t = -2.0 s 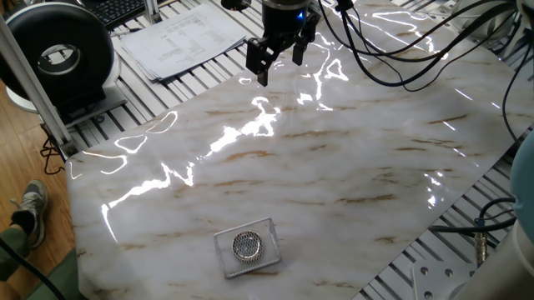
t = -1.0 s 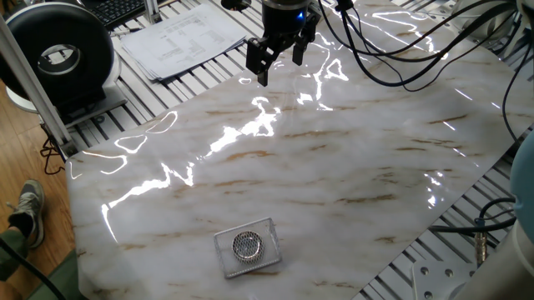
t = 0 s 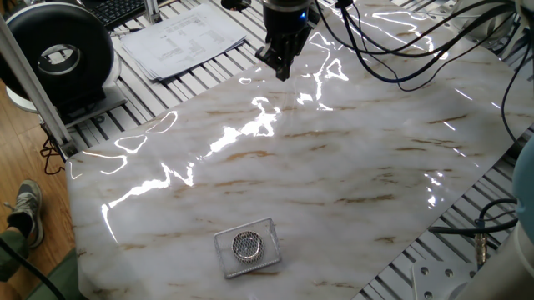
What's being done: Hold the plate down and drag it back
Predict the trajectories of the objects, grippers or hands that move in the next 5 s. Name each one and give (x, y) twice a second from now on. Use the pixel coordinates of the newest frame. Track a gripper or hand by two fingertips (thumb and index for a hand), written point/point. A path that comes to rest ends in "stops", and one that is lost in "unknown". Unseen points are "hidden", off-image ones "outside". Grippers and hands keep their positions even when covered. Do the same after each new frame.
gripper: (281, 79)/(282, 79) (277, 82)/(278, 81) (268, 88)/(269, 88) (263, 96)/(263, 95) (260, 98)/(261, 98) (258, 99)/(259, 98) (260, 101)/(260, 100) (262, 107)/(262, 107) (245, 135)/(246, 135) (240, 158)/(240, 158) (257, 168)/(257, 167)

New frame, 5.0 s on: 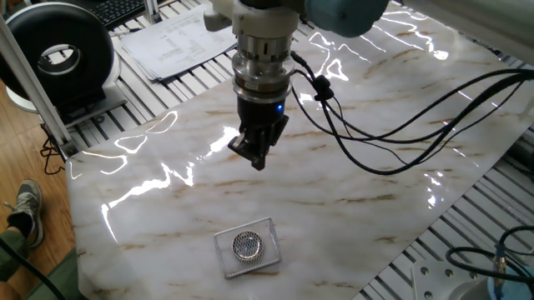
gripper: (257, 168)/(257, 167) (241, 175)/(242, 174) (233, 190)/(233, 190) (230, 206)/(230, 206) (241, 206)/(242, 206) (251, 209)/(251, 209) (251, 213)/(252, 212) (244, 220)/(245, 219) (244, 223)/(244, 223) (242, 227)/(243, 227) (242, 231)/(242, 231)

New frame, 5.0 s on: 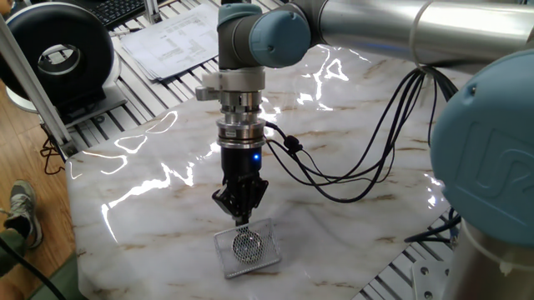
small round metal plate: (248, 247) (248, 246) (247, 246) (246, 244) (244, 243) (244, 243) (242, 240) (242, 240) (242, 240) (242, 240) (242, 231)
white wire mesh basket: (247, 247) (247, 249) (250, 253) (252, 258) (255, 262) (255, 262) (255, 262) (266, 261) (280, 260) (294, 259) (302, 258)
human hand: outside (82, 263)/(119, 249) (216, 256)/(270, 229) (218, 259)/(272, 238) (221, 262)/(274, 247) (221, 262)/(274, 247) (219, 261)/(272, 247) (230, 267)/(276, 251) (244, 275)/(281, 256) (258, 283)/(286, 262) (210, 282)/(234, 262)
gripper: (242, 231)/(242, 231) (243, 234)/(244, 233) (244, 237)/(245, 237) (246, 239)/(246, 238) (247, 237)/(247, 237) (245, 235)/(245, 235) (241, 228)/(241, 228) (243, 217)/(243, 217) (239, 227)/(239, 227) (239, 237)/(239, 236) (241, 238)/(241, 237)

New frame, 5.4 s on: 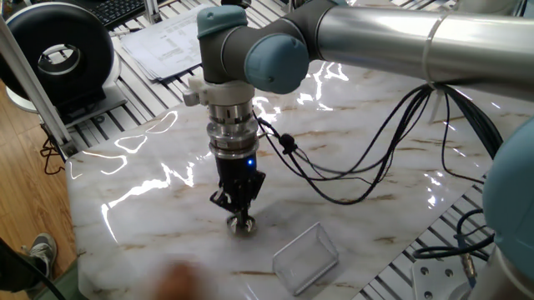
small round metal plate: (241, 223) (239, 218) (239, 218) (239, 218) (239, 219) (240, 221) (241, 215) (247, 201) (256, 181) stops
gripper: (243, 221)/(244, 221) (253, 192)/(253, 192) (254, 194)/(254, 193) (239, 223)/(239, 222) (236, 239)/(236, 239) (239, 240)/(239, 240) (237, 230)/(237, 230) (241, 208)/(242, 208) (249, 191)/(250, 190) (253, 186)/(253, 186) (263, 172)/(264, 171)

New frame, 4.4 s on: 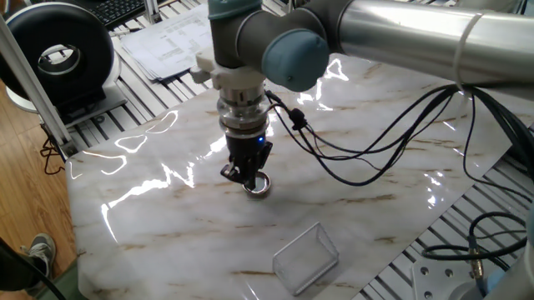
gripper: (249, 189)/(250, 188) (260, 178)/(261, 178) (265, 161)/(266, 160) (250, 156)/(250, 156) (256, 152)/(257, 151) (267, 142)/(268, 141) (257, 137)/(258, 137) (253, 133)/(253, 132) (267, 133)/(267, 133) (283, 130)/(283, 130) (319, 110)/(320, 109)

